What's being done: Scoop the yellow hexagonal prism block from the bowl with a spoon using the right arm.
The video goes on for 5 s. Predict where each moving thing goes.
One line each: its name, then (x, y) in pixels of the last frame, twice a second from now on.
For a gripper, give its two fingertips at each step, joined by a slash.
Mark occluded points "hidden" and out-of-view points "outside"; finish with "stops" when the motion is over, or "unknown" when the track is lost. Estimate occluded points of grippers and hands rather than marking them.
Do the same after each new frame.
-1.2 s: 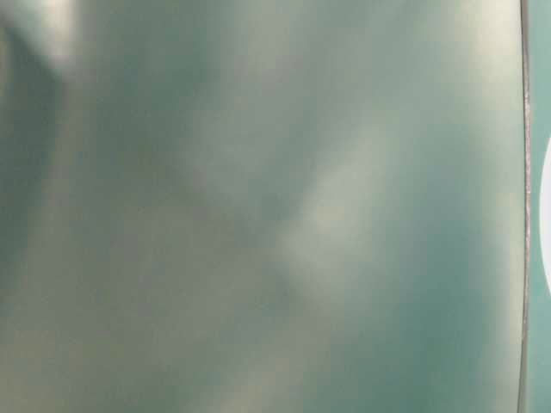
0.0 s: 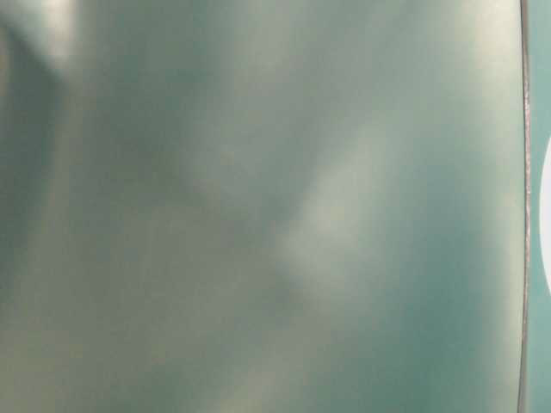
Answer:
red plastic spoon: hidden hidden hidden hidden hidden hidden hidden hidden (530, 76) (549, 95) (549, 113)
robot's right gripper: outside outside outside outside outside outside outside outside (509, 61)/(501, 75) outside outside

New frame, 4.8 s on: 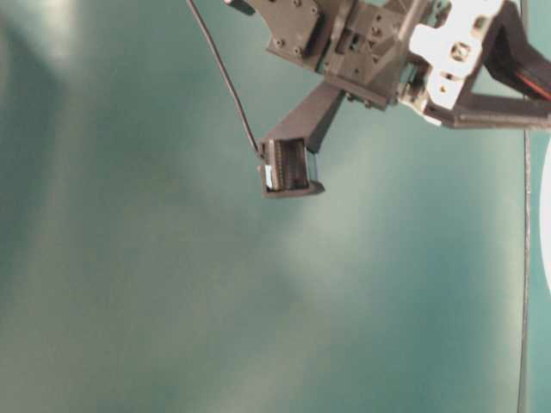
red plastic spoon: (549, 98) (549, 136) (549, 174) (549, 155) (549, 134) (549, 114) (549, 169) (548, 210) (516, 213) (393, 184) (325, 161)
yellow hexagonal prism block: hidden hidden hidden hidden hidden hidden hidden hidden (539, 296) (398, 255) (325, 214)
robot's right gripper: outside outside outside/(538, 188) (484, 147)/(479, 148) (527, 91)/(519, 95) outside outside/(549, 183) (542, 216)/(526, 209) (494, 206)/(482, 200) (363, 160)/(365, 161) (294, 121)/(305, 127)

